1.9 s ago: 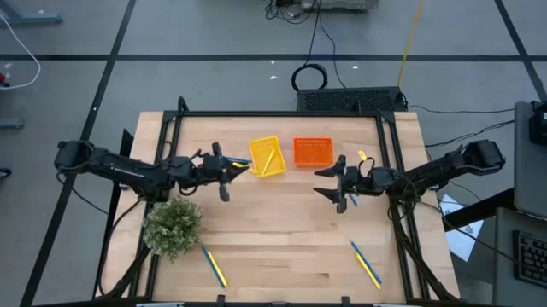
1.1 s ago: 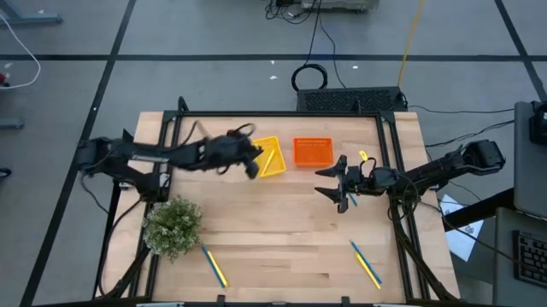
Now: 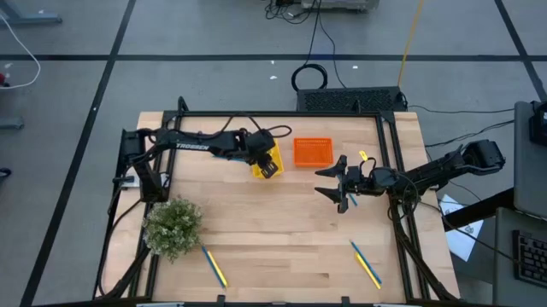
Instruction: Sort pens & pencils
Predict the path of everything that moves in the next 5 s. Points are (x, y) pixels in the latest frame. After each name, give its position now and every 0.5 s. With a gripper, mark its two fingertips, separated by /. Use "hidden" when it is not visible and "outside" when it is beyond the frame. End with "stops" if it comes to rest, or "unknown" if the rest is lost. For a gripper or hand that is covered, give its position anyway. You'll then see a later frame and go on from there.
yellow pen: (368, 270) (368, 270) (368, 270) (368, 270) (368, 270) (368, 270) (368, 270) (368, 270) (366, 267) (354, 255) (342, 243)
robot's left gripper: (267, 155)/(270, 159) (261, 143)/(266, 151) (247, 157)/(250, 167) (235, 165)/(236, 176) stops
robot's right gripper: (315, 187)/(315, 173) (315, 187)/(315, 173) (315, 187)/(315, 174) (319, 182)/(319, 167) (312, 192)/(312, 178) (336, 244)/(339, 231) (363, 261)/(371, 250) (361, 261)/(370, 251) (357, 262)/(365, 252) (350, 251)/(358, 241) (331, 237)/(339, 226)

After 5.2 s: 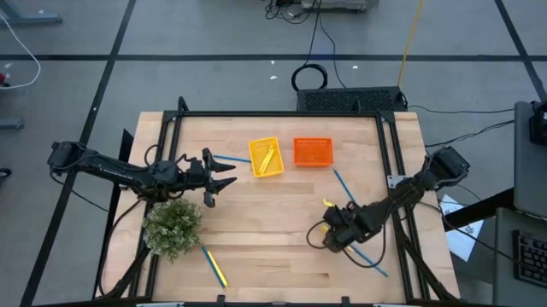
yellow pen: (338, 238) (337, 235) (336, 233) hidden hidden hidden (339, 229) (339, 228) (332, 222) (303, 202) (296, 190)
robot's left gripper: (236, 168)/(237, 178) (236, 168)/(237, 178) (236, 168)/(237, 178) (236, 168)/(237, 178) (236, 168)/(237, 179) (236, 168)/(237, 179) (236, 168)/(237, 179) (236, 168)/(237, 179) (236, 168)/(237, 179) (240, 171)/(241, 181) (266, 182)/(266, 193)
robot's right gripper: (329, 231)/(336, 221) (334, 220)/(335, 219) (329, 214)/(329, 214) (322, 230)/(323, 228) (329, 234)/(329, 226) (328, 231)/(329, 224) (332, 228)/(333, 220) (336, 223)/(336, 223) (324, 222)/(324, 222) (295, 201)/(295, 201) (296, 192)/(296, 192)

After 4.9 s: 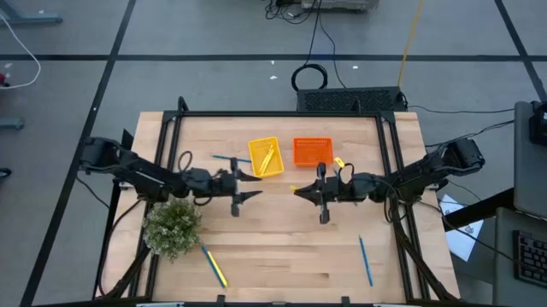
yellow pen: (296, 190) (296, 191) (294, 196) (290, 197) (288, 196) (282, 188) (260, 178) (252, 173) (255, 170) (261, 165) (263, 161)
robot's left gripper: (263, 181)/(263, 192) (271, 184)/(271, 195) (294, 192)/(294, 203) (297, 193)/(297, 204) (296, 196)/(296, 198) (286, 189)/(286, 191) (259, 176)/(259, 178) (254, 175)/(255, 177) (255, 172)/(255, 173) (264, 159)/(265, 161) (265, 161)/(266, 162)
robot's right gripper: (295, 192)/(295, 192) (296, 192)/(296, 192) (293, 197)/(293, 197) (288, 198)/(288, 198) (288, 198)/(288, 198) (289, 200)/(289, 190) (305, 195)/(305, 181) stops

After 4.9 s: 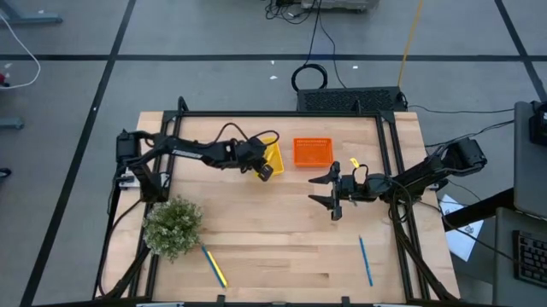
robot's left gripper: (265, 160)/(266, 161) (263, 159)/(268, 165) (256, 152)/(261, 162) (247, 176)/(249, 190) (249, 181)/(250, 194) (266, 236)/(261, 250) (238, 265)/(231, 277) (233, 270)/(226, 282) (229, 271)/(221, 282) (230, 271)/(222, 283) (231, 267)/(221, 276)

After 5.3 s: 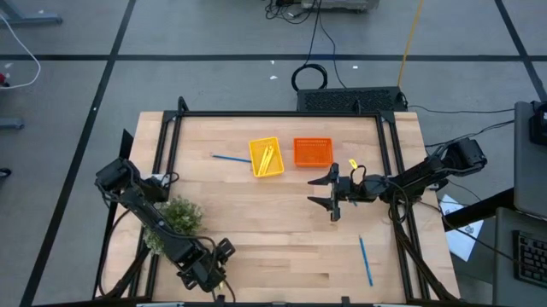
yellow pen: (215, 270) (216, 272) (222, 267) (233, 258) (254, 227) (265, 192) (259, 186) (256, 178) (261, 166) (264, 162) (267, 161)
robot's left gripper: (224, 264)/(214, 272) (227, 263)/(217, 271) (226, 264)/(220, 268) (234, 258)/(233, 259) (252, 225)/(252, 226) (271, 184)/(271, 185) (257, 181)/(257, 183) (259, 175)/(259, 176) (266, 155)/(266, 156) (264, 157)/(266, 159) (265, 157)/(269, 162)

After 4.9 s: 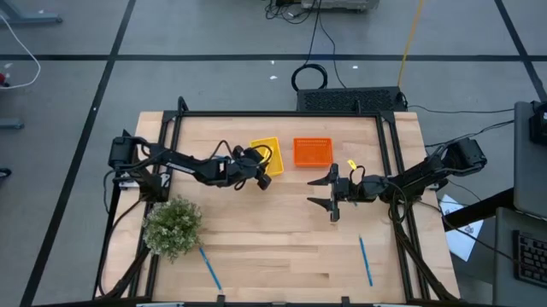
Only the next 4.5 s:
blue pencil: (366, 260) (366, 260) (366, 260) (366, 260) (366, 260) (366, 260) (366, 260) (368, 260) (378, 258) (373, 256)
robot's left gripper: (264, 158)/(269, 162) (264, 170)/(266, 178) (248, 177)/(249, 185) stops
robot's right gripper: (307, 197)/(307, 184) (307, 197)/(307, 184) (307, 197)/(307, 184) (307, 197)/(307, 185) (331, 229)/(335, 219) (359, 230)/(365, 225) (357, 237)/(363, 232) (363, 237)/(365, 235) (363, 236)/(363, 236) (355, 230)/(355, 230)

